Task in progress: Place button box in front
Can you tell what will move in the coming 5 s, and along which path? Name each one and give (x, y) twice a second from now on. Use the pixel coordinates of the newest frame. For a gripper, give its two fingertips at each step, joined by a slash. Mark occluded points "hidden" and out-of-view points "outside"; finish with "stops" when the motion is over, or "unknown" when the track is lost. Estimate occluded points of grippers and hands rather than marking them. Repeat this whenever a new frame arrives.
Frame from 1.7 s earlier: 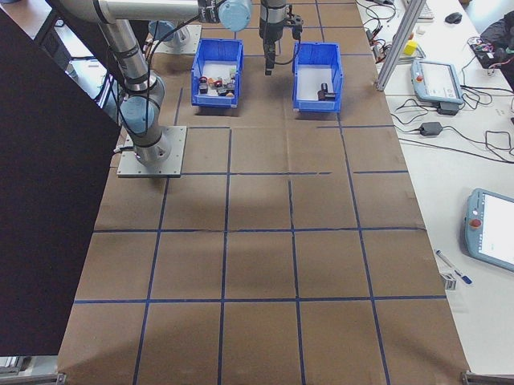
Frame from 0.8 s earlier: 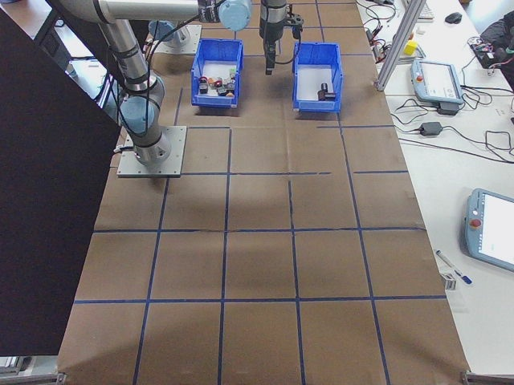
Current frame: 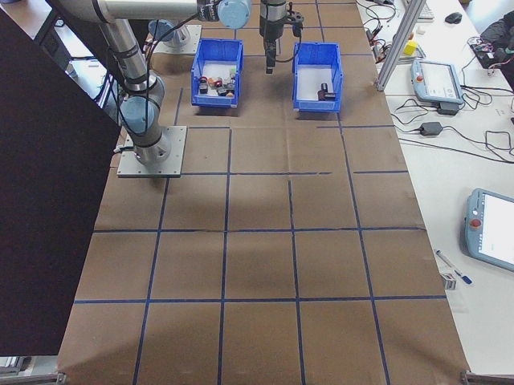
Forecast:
blue bin with colored buttons: (218, 72) (218, 72) (218, 72) (218, 72) (218, 72) (218, 72) (217, 71) (216, 70) (217, 67) (238, 55) (273, 53)
blue bin with black parts: (317, 77) (317, 77) (317, 77) (317, 77) (317, 77) (317, 77) (317, 77) (317, 77) (320, 77) (340, 80) (337, 103)
left gripper: outside outside outside outside (182, 51)/(203, 51) (183, 57)/(204, 57) (186, 61)/(203, 61) (190, 62)/(200, 62) (196, 61)/(201, 61) (217, 46)/(221, 46) (250, 43)/(255, 43)
right gripper: (269, 73)/(271, 63) (280, 64)/(290, 63) (292, 54)/(310, 63) (289, 48)/(311, 55) (282, 44)/(306, 45) (281, 51)/(304, 50) (284, 58)/(302, 58) (288, 64)/(299, 64) (294, 69)/(300, 69) (312, 69)/(318, 69) (308, 89)/(314, 89)

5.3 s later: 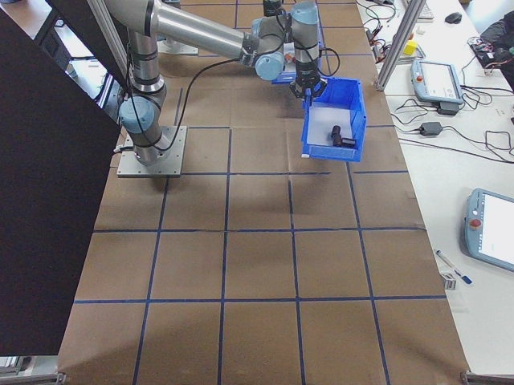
blue bin with colored buttons: (296, 52) (312, 59) (322, 65) (322, 70) (321, 73) stops
blue bin with black parts: (334, 119) (315, 127) (299, 132) (289, 129) (280, 127) (273, 127) (266, 126) (260, 120) (254, 112) (248, 105) (249, 94)
left gripper: (272, 41)/(277, 41) (287, 49)/(292, 49) (297, 56)/(302, 56) (298, 60)/(303, 60) (297, 62)/(304, 62) (293, 60)/(307, 60) (290, 57)/(310, 57) outside outside outside outside
right gripper: (305, 102)/(311, 102) (286, 110)/(292, 110) (270, 116)/(276, 116) (261, 113)/(267, 113) (253, 111)/(259, 111) (246, 111)/(252, 111) (239, 111)/(245, 111) (233, 105)/(239, 105) (227, 99)/(233, 99) (222, 92)/(227, 92) (223, 82)/(228, 82)

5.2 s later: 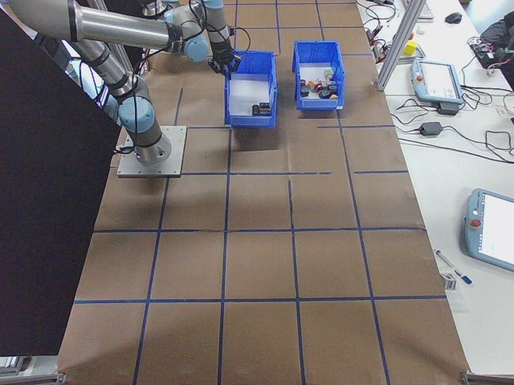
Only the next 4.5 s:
right gripper: (225, 77)/(230, 77) (225, 74)/(230, 74) (227, 70)/(234, 70) (231, 64)/(244, 64) (235, 59)/(254, 59) (244, 57)/(264, 55) (267, 66)/(272, 59) (277, 72)/(277, 63) stops

